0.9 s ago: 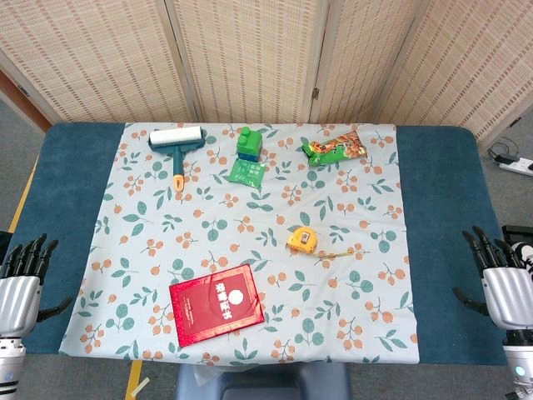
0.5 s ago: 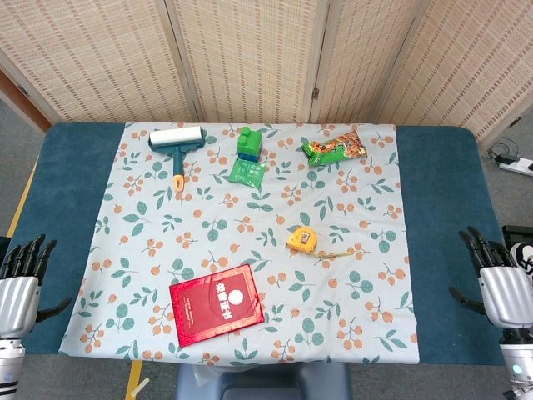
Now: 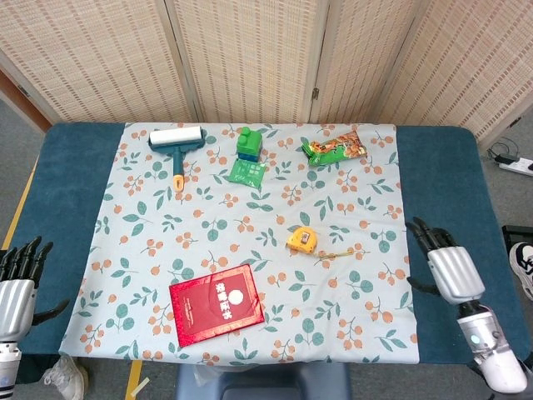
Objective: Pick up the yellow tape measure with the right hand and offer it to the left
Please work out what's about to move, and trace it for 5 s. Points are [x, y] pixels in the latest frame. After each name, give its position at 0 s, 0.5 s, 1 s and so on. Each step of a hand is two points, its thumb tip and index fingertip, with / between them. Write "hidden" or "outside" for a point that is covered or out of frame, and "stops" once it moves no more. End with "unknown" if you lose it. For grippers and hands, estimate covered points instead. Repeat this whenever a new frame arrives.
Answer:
yellow tape measure: [302, 240] [302, 240] [302, 240] [303, 239] [305, 237] [304, 236] [302, 234] [287, 236] [255, 239] [230, 242] [223, 242]
left robot hand: [68, 301]/[52, 242] [67, 302]/[51, 245] [65, 306]/[49, 248] [64, 309]/[49, 251] [65, 311]/[50, 252] [62, 313]/[46, 254] [67, 309]/[50, 250] [130, 283]/[121, 224] [188, 265]/[188, 208] [216, 261]/[223, 208] [227, 261]/[236, 209]
right robot hand: [408, 277]/[406, 223] [341, 264]/[329, 213] [316, 257]/[304, 209] [304, 252]/[292, 206] [307, 249]/[294, 207] [305, 248]/[295, 215] [302, 247]/[295, 220] [285, 250]/[280, 222] [251, 254]/[248, 225] [227, 257]/[223, 226] [220, 258]/[218, 227]

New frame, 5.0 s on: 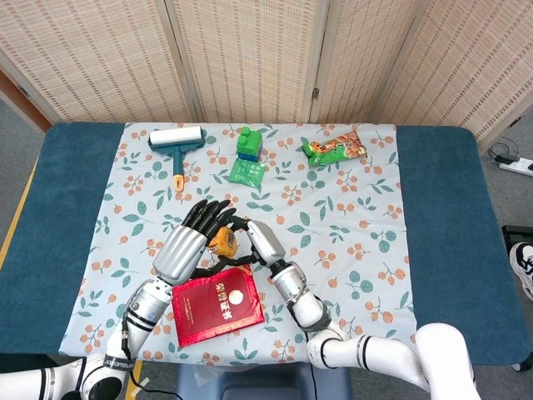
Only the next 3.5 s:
left robot hand: [227, 261]/[236, 209] [224, 260]/[234, 205] [219, 255]/[228, 202] [217, 251]/[223, 200] [214, 245]/[220, 199] [213, 242]/[218, 213] [211, 241]/[214, 231] [205, 235]/[206, 231]

